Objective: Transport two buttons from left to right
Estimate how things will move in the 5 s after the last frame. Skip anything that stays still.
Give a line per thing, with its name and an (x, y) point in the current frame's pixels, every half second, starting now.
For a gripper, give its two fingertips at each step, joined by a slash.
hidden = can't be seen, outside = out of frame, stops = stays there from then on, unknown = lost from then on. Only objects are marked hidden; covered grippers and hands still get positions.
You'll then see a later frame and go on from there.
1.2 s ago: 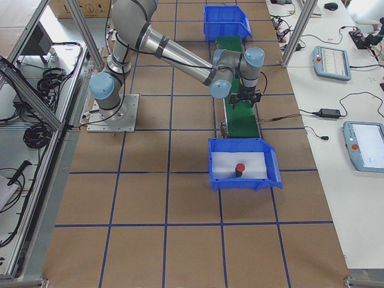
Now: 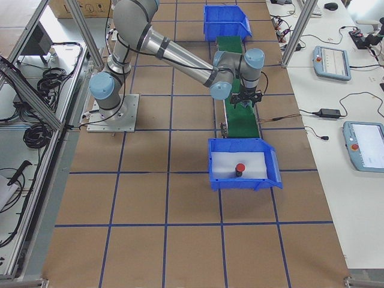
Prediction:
yellow push button: (245, 103) (246, 103) (246, 104) (247, 105) (248, 106) (250, 108) (251, 112) (248, 131) (245, 150) (241, 157) (238, 159)
robot's right gripper: (235, 108)/(252, 106) (237, 107)/(254, 106) (240, 107)/(257, 106) (240, 107)/(257, 106) (241, 108)/(255, 107) (244, 110)/(252, 109) (250, 110)/(258, 109) (255, 132)/(263, 131) (244, 153)/(252, 154) (238, 155)/(245, 157) (234, 157)/(242, 159)

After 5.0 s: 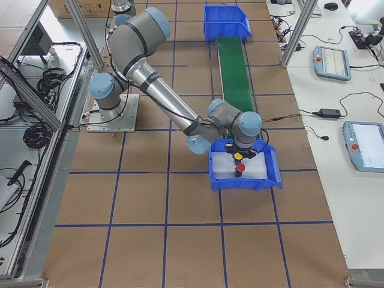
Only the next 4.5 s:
robot's right gripper: (234, 157)/(242, 159) (229, 155)/(241, 158) (227, 150)/(246, 155) (226, 125)/(248, 128) (210, 100)/(233, 103) (210, 71)/(229, 78) (217, 42)/(227, 51) (222, 34)/(224, 46) stops

